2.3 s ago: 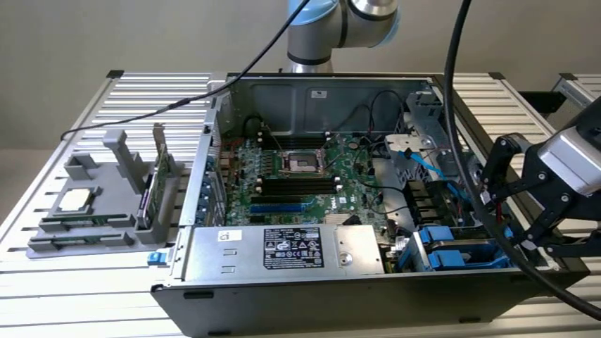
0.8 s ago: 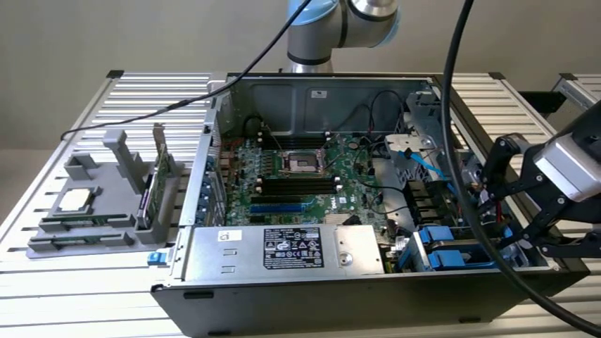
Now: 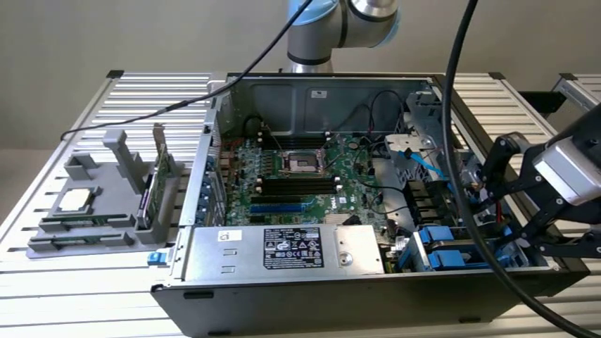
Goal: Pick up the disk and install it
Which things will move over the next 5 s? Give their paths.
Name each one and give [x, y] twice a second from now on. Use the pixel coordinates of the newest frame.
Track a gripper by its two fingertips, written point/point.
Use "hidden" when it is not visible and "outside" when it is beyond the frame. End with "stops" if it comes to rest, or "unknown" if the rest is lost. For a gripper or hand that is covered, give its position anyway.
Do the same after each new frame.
gripper: [478, 212]/[501, 241] [478, 214]/[501, 242] [479, 215]/[500, 242] [482, 218]/[499, 240] [484, 219]/[501, 241] [484, 219]/[501, 242] [486, 223]/[498, 238] [488, 225]/[496, 236] stops

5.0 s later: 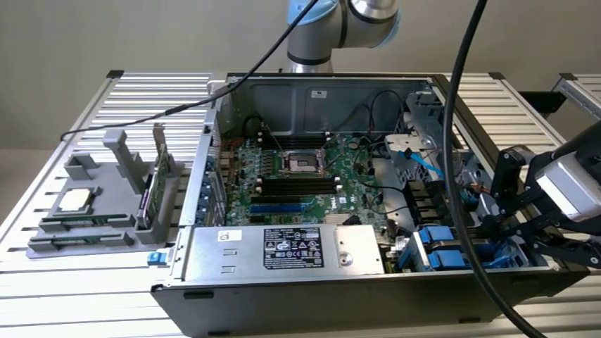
gripper: [490, 227]/[498, 238] [490, 228]/[498, 239] [490, 231]/[494, 237] [488, 231]/[492, 237] [488, 230]/[492, 236] [488, 225]/[492, 231] [483, 221]/[488, 226] [481, 220]/[485, 226] stops

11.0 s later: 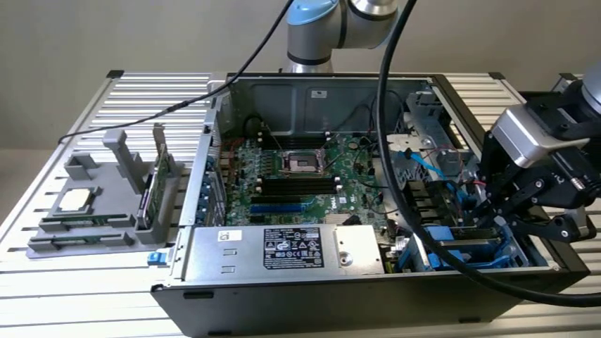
gripper: [480, 217]/[484, 222] [481, 216]/[484, 222] [481, 215]/[484, 221] [478, 215]/[481, 220] [471, 214]/[474, 220] [470, 217]/[473, 222] [468, 217]/[471, 223] [467, 217]/[469, 223] [463, 215]/[466, 220] stops

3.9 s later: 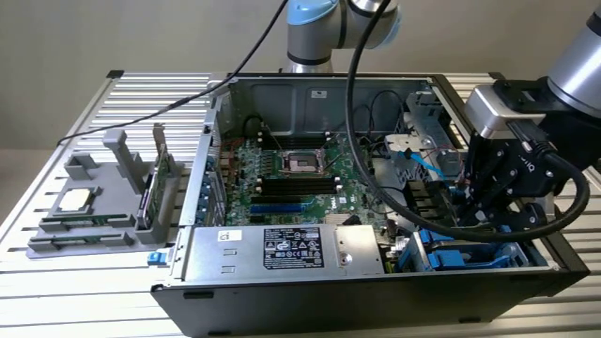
gripper: [464, 215]/[467, 221] [463, 215]/[466, 221] [462, 216]/[464, 221] [461, 216]/[464, 221] [463, 215]/[466, 220] [465, 215]/[468, 220] [470, 215]/[473, 220] [477, 215]/[480, 220] stops

